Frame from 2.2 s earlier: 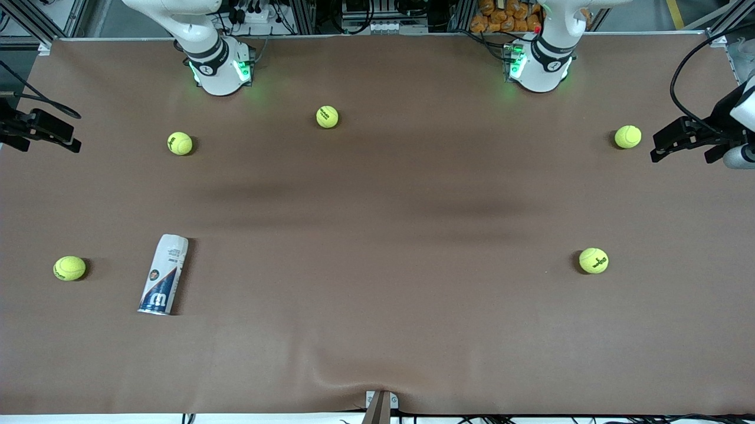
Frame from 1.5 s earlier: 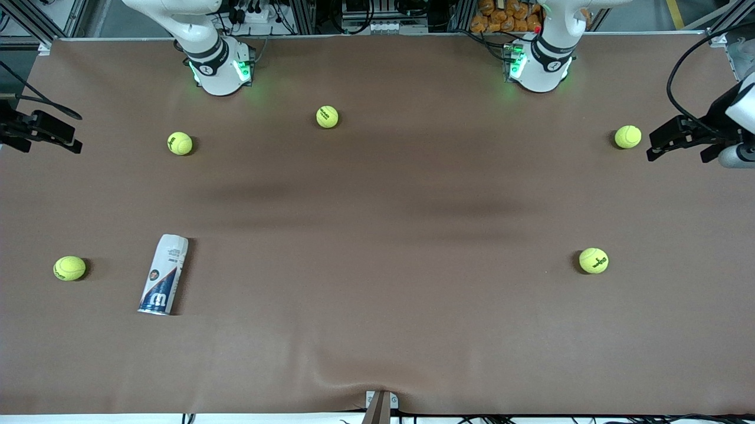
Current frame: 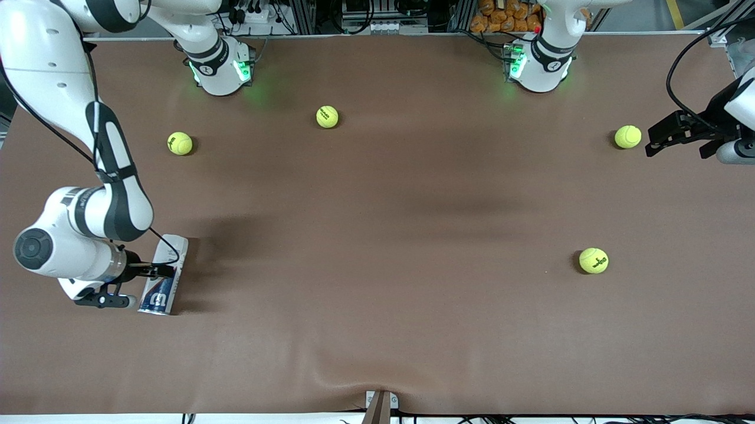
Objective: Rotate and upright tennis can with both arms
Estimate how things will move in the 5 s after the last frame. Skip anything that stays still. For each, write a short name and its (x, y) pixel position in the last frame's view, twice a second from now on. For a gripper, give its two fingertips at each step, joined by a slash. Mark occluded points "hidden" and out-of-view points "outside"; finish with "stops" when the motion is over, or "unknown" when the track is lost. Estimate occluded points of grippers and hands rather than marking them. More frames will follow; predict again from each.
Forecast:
white and blue tennis can: (164, 274) (164, 274) (162, 274) (191, 271) (231, 267) (304, 243) (361, 227) (366, 229) stops
robot's left gripper: (649, 153)/(699, 154) (649, 153)/(699, 154) (649, 153)/(699, 154) (650, 154)/(700, 154) (652, 154)/(702, 154) (650, 154)/(699, 155) (649, 154)/(698, 155) (644, 155)/(691, 156) (630, 157)/(673, 160) (611, 167)/(638, 172) (570, 179)/(584, 181)
robot's right gripper: (137, 271)/(168, 273) (145, 274)/(175, 276) (151, 272)/(178, 274) (153, 276)/(175, 276) (205, 275)/(228, 260) (322, 238)/(332, 215) (361, 241)/(361, 218) (367, 241)/(365, 217) (369, 240)/(367, 211) (335, 224)/(343, 190) (207, 231)/(236, 198)

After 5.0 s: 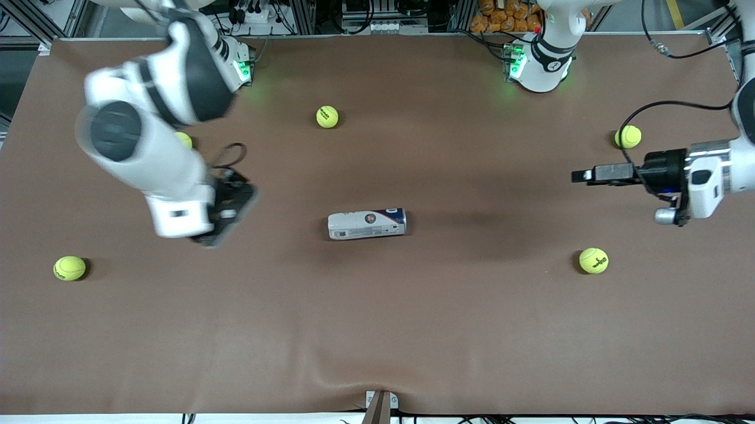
robot's left gripper: (572, 178)/(586, 180) (533, 193)/(539, 194) (497, 206)/(500, 209) (454, 214)/(459, 218) (428, 211)/(433, 215) (418, 217)/(423, 220) (406, 220)/(411, 222) (398, 222)/(402, 224) (396, 224)/(398, 225) (396, 227)/(396, 228) (389, 228)/(389, 228)
robot's right gripper: (212, 231)/(241, 198) (94, 211)/(141, 191) (34, 173)/(84, 168) (25, 154)/(74, 155) (32, 151)/(78, 153) (27, 143)/(74, 145) (21, 143)/(69, 145) (19, 146)/(68, 148) (28, 148)/(76, 149) stops

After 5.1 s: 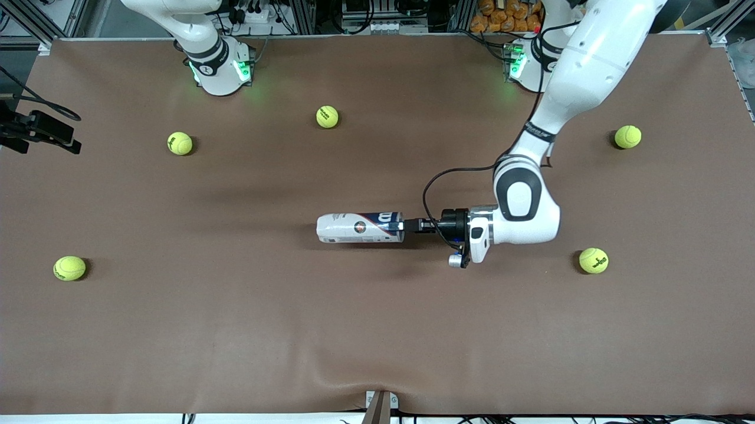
white and blue tennis can: (360, 227) (378, 225) (390, 225) (390, 206) (391, 199) (392, 193) stops
robot's left gripper: (389, 227)/(390, 228) (396, 226)/(397, 226) (397, 224)/(398, 224) (389, 202)/(391, 201) (378, 181)/(380, 180) (382, 187)/(383, 186) (379, 188)/(381, 188) (374, 190)/(384, 187) (362, 189)/(383, 183) (360, 185)/(395, 174) (410, 205)/(449, 193)

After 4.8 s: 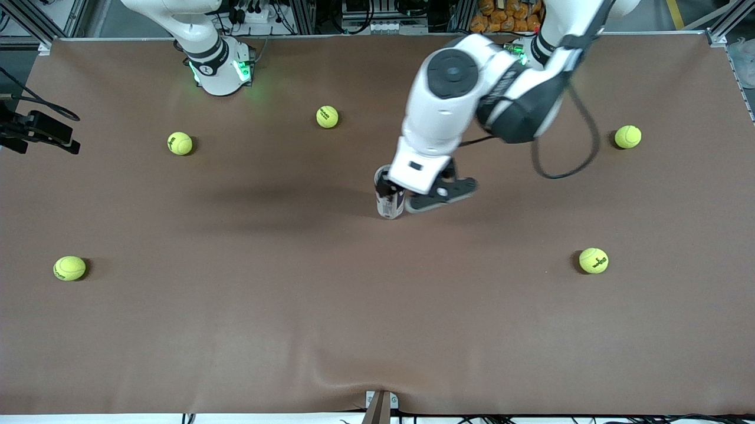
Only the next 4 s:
robot's left gripper: (391, 198)/(429, 187) (449, 224)/(488, 212) (524, 236)/(564, 223) (570, 203)/(615, 193) (601, 156)/(650, 147) (659, 159)/(711, 155) (670, 157)/(724, 156) (664, 156)/(718, 158) (664, 157)/(717, 157)

